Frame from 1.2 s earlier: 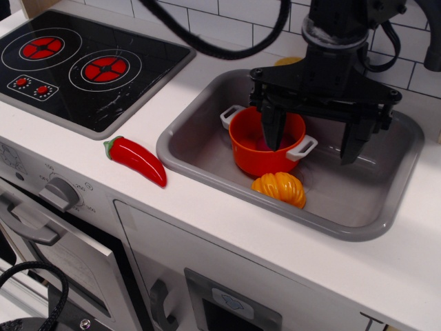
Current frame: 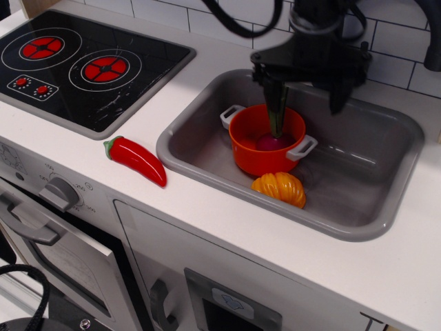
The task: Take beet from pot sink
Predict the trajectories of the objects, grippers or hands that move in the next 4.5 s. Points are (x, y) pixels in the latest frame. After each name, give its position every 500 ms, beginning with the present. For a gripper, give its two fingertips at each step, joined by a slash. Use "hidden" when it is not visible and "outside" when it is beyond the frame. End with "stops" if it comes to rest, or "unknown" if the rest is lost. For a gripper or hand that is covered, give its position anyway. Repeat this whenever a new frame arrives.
purple beet with green stalks: (276, 126) (276, 126) (276, 126) (280, 122) (279, 111) (262, 107) (228, 135) (216, 143) (214, 151) (223, 157)
black robot gripper: (273, 110)/(335, 114) (263, 108)/(312, 108) (268, 108)/(296, 108) (281, 100)/(295, 99) (281, 85)/(294, 83) (257, 75)/(270, 74) (221, 102)/(234, 103) (206, 113)/(219, 114) (193, 116)/(216, 118) (184, 109)/(228, 113)

